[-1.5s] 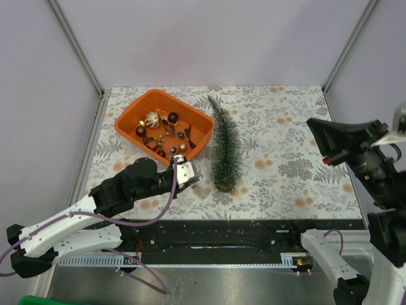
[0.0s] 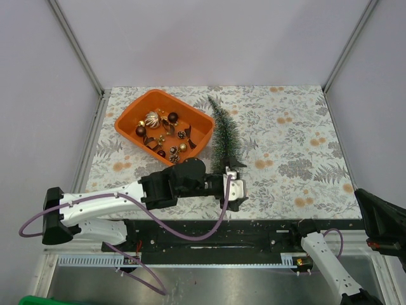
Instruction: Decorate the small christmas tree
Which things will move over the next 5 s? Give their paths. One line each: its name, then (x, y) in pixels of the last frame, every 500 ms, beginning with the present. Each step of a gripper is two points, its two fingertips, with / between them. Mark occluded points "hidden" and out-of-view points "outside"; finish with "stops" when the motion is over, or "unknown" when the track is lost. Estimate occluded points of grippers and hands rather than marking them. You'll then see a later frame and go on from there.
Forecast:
thin wire string lights: (259, 193) (261, 192) (263, 191) (261, 193) (251, 185) (235, 165) (218, 142) (212, 136) (210, 132) (209, 132) (214, 137)
robot's left gripper: (246, 167)/(249, 196) (259, 172)/(259, 172) (281, 188)/(281, 188) (263, 220)/(263, 220) (220, 202)/(220, 202) (206, 184)/(206, 184) (204, 174)/(204, 174) (201, 175)/(201, 175) (196, 172)/(196, 172) (195, 169)/(196, 170) (193, 166)/(197, 169)
robot's right gripper: (360, 186)/(360, 186) (368, 188)/(368, 188) (359, 178)/(359, 178) (373, 180)/(373, 180) (351, 152)/(351, 152) (309, 107)/(309, 107) (270, 56)/(270, 56) (238, 39)/(238, 39) (221, 33)/(221, 33) (217, 32)/(217, 32) (228, 56)/(228, 56)

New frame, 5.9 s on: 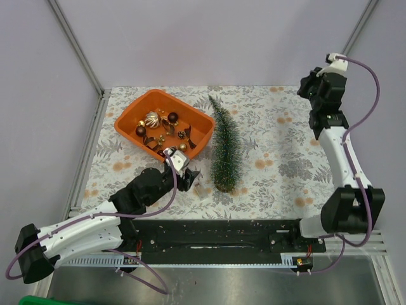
thin wire string lights: (232, 146) (241, 163) (246, 181) (246, 191) (246, 192) (246, 193) (246, 193) (246, 193) (242, 188) (232, 176) (224, 172)
robot's left gripper: (189, 162)/(199, 171) (198, 164)/(205, 174) (237, 170)/(239, 185) (257, 172)/(259, 184) (262, 173)/(264, 186) (256, 186)/(257, 196) (261, 152)/(265, 165) (265, 167)/(265, 171) (248, 189)/(248, 189) (220, 177)/(220, 177) (212, 163)/(212, 163)
robot's right gripper: (303, 80)/(303, 80) (329, 129)/(329, 129) (331, 168)/(331, 168) (317, 192)/(317, 192) (317, 197)/(317, 197) (318, 199)/(318, 199) (314, 202)/(314, 202) (315, 205)/(315, 205) (322, 199)/(322, 199) (296, 141)/(296, 141) (277, 100)/(278, 100)

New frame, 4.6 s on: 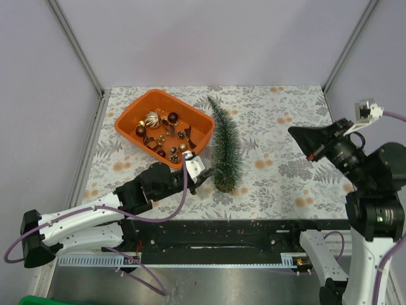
thin wire string lights: (228, 170) (222, 173) (218, 174) stops
robot's left gripper: (215, 171)/(215, 171) (210, 161)/(210, 161) (209, 159)/(210, 160) (214, 157)/(214, 157) (214, 157)/(214, 157) (213, 157)/(214, 157) (212, 156)/(213, 156) stops
robot's right gripper: (290, 126)/(290, 126) (272, 117)/(277, 114) (267, 173)/(275, 163) (266, 142)/(279, 140) (242, 127)/(259, 120) (209, 156)/(227, 141) (195, 220)/(211, 201) (199, 203)/(212, 190) (183, 206)/(193, 194) (177, 197)/(185, 188) (176, 190)/(178, 188)

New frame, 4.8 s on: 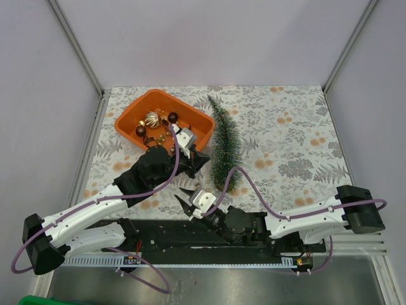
thin wire string lights: (217, 174) (217, 174) (217, 174) (217, 174) (217, 174) (217, 174) (217, 174) (216, 170) (214, 166) (213, 163) (212, 157)
robot's left gripper: (210, 157)/(210, 157) (209, 158)/(210, 158) (208, 160)/(209, 160) (208, 159)/(208, 159) (207, 158)/(207, 159) (207, 158)/(207, 159) (206, 158)/(207, 158) (205, 158)/(205, 158) (203, 161)/(203, 161) (200, 157)/(201, 157) (202, 154)/(203, 155)
robot's right gripper: (175, 193)/(180, 187) (176, 189)/(176, 189) (187, 189)/(191, 184) (187, 190)/(187, 190) (181, 198)/(192, 185) (176, 198)/(183, 188) (175, 189)/(175, 189) (177, 188)/(177, 188) (206, 149)/(206, 149) (201, 105)/(201, 105) (191, 84)/(191, 84)

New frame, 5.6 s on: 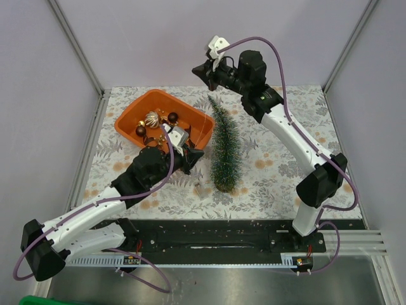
thin wire string lights: (211, 150) (215, 150) (220, 151) (226, 156) (227, 163) (225, 168) (223, 172) (222, 173) stops
robot's left gripper: (203, 151)/(204, 152) (195, 145)/(202, 149) (195, 145)/(204, 151) (201, 154)/(204, 157) (205, 157)/(206, 158) (207, 161)/(209, 163) (219, 184)/(220, 187) (232, 182)/(233, 188) (231, 190)/(230, 203) (227, 191)/(227, 204) (221, 185)/(223, 204)
robot's right gripper: (193, 70)/(193, 70) (216, 76)/(216, 76) (247, 79)/(247, 79) (269, 112)/(269, 112) (281, 136)/(281, 136) (262, 166)/(262, 166) (251, 182)/(251, 182) (237, 180)/(237, 180) (233, 180)/(233, 180) (230, 177)/(230, 177) (222, 181)/(222, 181)

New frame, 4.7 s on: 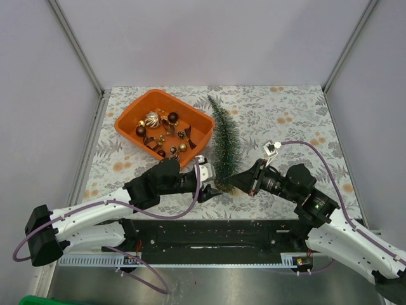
thin wire string lights: (220, 172) (219, 172) (219, 172) (219, 168) stops
robot's left gripper: (220, 179)/(223, 192) (222, 192)/(221, 211) (218, 198)/(218, 198) (205, 177)/(205, 177) (199, 172)/(199, 172) (208, 183)/(208, 183) (197, 168)/(197, 168) (196, 164)/(196, 164) stops
robot's right gripper: (227, 179)/(227, 179) (217, 182)/(217, 182) (214, 184)/(214, 184) (221, 185)/(222, 184) (225, 188)/(227, 187) (217, 179)/(218, 178) (239, 167)/(251, 160) (213, 120)/(239, 111) (211, 109)/(231, 101) (218, 106)/(223, 105) (225, 114)/(225, 114)

